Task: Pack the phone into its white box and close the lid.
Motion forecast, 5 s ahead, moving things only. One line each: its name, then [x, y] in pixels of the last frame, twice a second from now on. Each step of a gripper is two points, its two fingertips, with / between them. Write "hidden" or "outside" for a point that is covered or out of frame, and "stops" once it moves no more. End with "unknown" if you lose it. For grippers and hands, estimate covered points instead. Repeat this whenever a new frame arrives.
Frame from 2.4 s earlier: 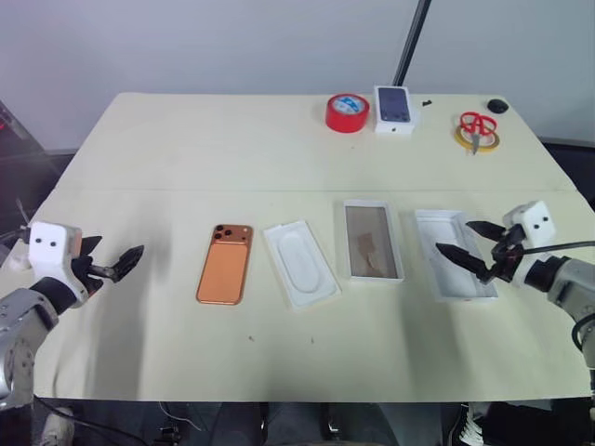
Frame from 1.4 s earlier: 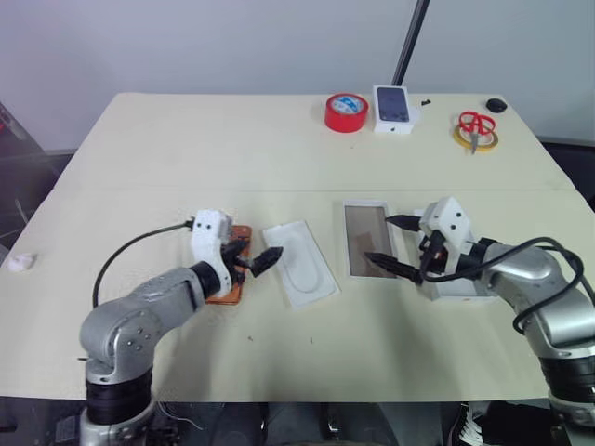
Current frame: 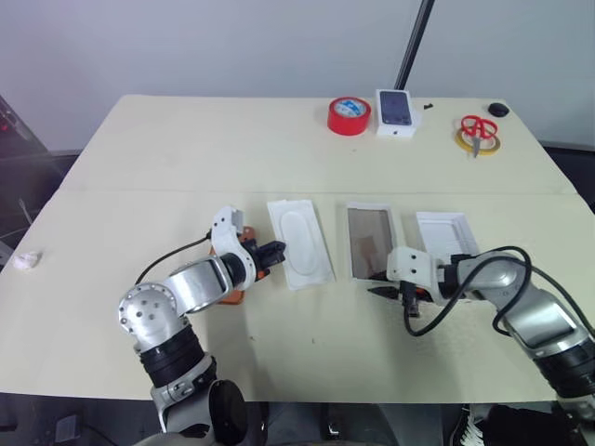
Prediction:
orange phone: [225, 264] [225, 264] [225, 264] [225, 264] [225, 264] [225, 264] [225, 264] [228, 263] [234, 263] stops
white insert tray: [300, 243] [283, 225] [307, 235] [332, 253] [327, 253] [331, 256] stops
white box base with brown interior: [374, 242] [345, 256] [334, 259] stops
left gripper: [285, 244]/[284, 256] [268, 226]/[265, 235] [290, 235]/[286, 241] [314, 250]/[310, 256] [315, 244]/[311, 250] [303, 233]/[299, 241] [228, 240]/[249, 256] [218, 247]/[241, 261] [232, 258]/[250, 266] [246, 268]/[259, 270] [252, 261]/[252, 268]
right gripper: [369, 277]/[366, 290] [340, 294]/[337, 300] [356, 269]/[353, 301] [381, 253]/[375, 291] [383, 249]/[376, 286] [374, 239]/[370, 252] [337, 244]/[338, 251] [312, 250]/[313, 255] [286, 259]/[287, 264] [260, 268]/[260, 273] [254, 269]/[254, 274]

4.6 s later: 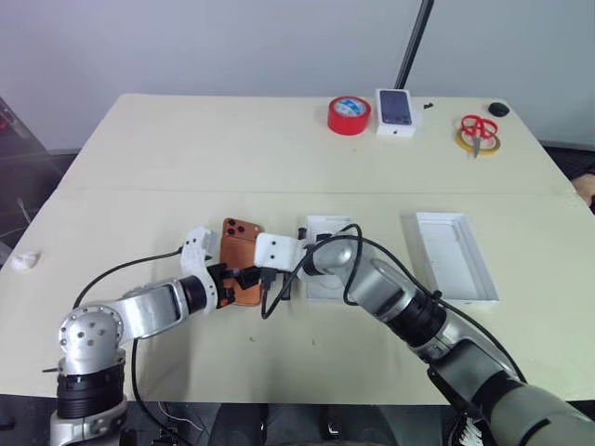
orange phone: [241, 262] [237, 264] [238, 260] [276, 234] [327, 244] [337, 254] [337, 258] [344, 260] [371, 270] [398, 280] [403, 282]
white box base with brown interior: [334, 259] [334, 259] [334, 259] [337, 260] [337, 260] [337, 260] [337, 260] [344, 262] [371, 272] [399, 282] [404, 284]
white box lid with phone picture: [455, 256] [455, 256] [457, 258] [460, 260] [460, 260] [460, 260] [460, 260] [466, 262] [472, 266] stops
left gripper: [249, 270]/[261, 271] [253, 259]/[250, 267] [242, 257]/[236, 265] [277, 233]/[271, 241] [331, 241]/[326, 248] [327, 243]/[322, 250] [280, 234]/[275, 241] [312, 254]/[309, 258] [341, 262]/[337, 267] [361, 265]/[358, 269] [340, 252]/[337, 255]
right gripper: [255, 269]/[255, 275] [254, 269]/[254, 274] [265, 260]/[265, 266] [326, 227]/[325, 230] [381, 224]/[381, 228] [381, 227]/[381, 231] [382, 235]/[380, 239] [373, 254]/[372, 258] [399, 268]/[398, 274] [431, 269]/[427, 277] [446, 252]/[434, 267]

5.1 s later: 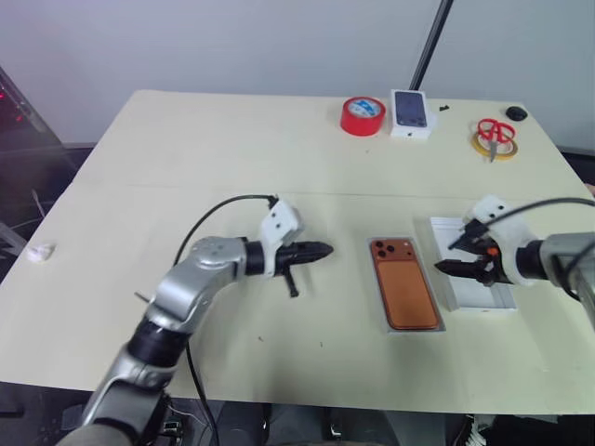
white box lid with phone picture: [472, 266] [471, 263] [448, 245] [366, 222] [340, 259] [338, 261] [337, 262] [336, 259] [332, 250] [330, 263] [344, 267]
left gripper: [334, 248]/[331, 252] [324, 282]/[321, 286] [318, 276]/[315, 279] [291, 241]/[289, 245] [338, 245]/[336, 250] [294, 239]/[292, 244] [259, 236]/[257, 241] [257, 244]/[254, 248] [257, 248]/[254, 253] [305, 262]/[303, 266] [323, 264]/[320, 268]
right gripper: [448, 248]/[434, 265] [441, 265]/[431, 270] [425, 253]/[422, 257] [358, 230]/[358, 234] [338, 263]/[337, 267] [347, 264]/[339, 282] [350, 271]/[340, 299] [334, 293]/[334, 314] [328, 292]/[324, 298] [327, 302]/[324, 315] [343, 287]/[342, 323]

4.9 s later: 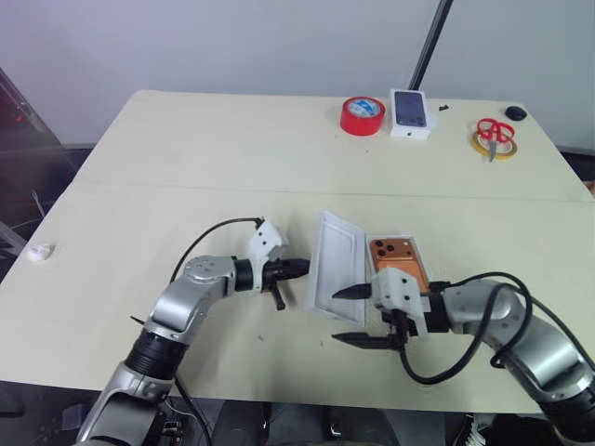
white box lid with phone picture: [337, 268] [368, 266] [390, 269] [388, 273] [389, 277] [404, 279] [410, 280] stops
left gripper: [314, 265]/[311, 269] [356, 258]/[353, 262] [380, 266]/[377, 269] [365, 266]/[362, 270] [356, 269]/[353, 273] [370, 274]/[367, 278] [376, 278]/[373, 281] [371, 275]/[368, 278] [377, 253]/[374, 256] [371, 245]/[369, 249] [338, 242]/[335, 245]
right gripper: [331, 296]/[331, 335] [389, 247]/[384, 274] [427, 251]/[426, 255] [420, 254]/[419, 257] [416, 258]/[416, 262] [430, 265]/[430, 269] [434, 267]/[434, 271] [445, 267]/[444, 271] [429, 287]/[428, 291] [418, 292]/[418, 296] [427, 278]/[426, 282]

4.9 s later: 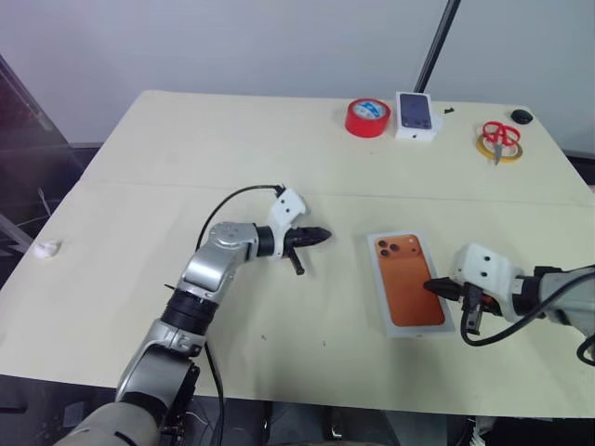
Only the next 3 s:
left gripper: [332, 233]/[329, 237] [363, 277]/[360, 280] [369, 270]/[366, 272] [374, 267]/[371, 270] [377, 261]/[374, 265] [379, 246]/[376, 249] [386, 236]/[383, 240]
right gripper: [424, 282]/[423, 286] [439, 261]/[438, 265] [435, 262]/[435, 266] [435, 263]/[435, 267] [438, 262]/[438, 266] [446, 270]/[446, 274] [443, 288]/[443, 292]

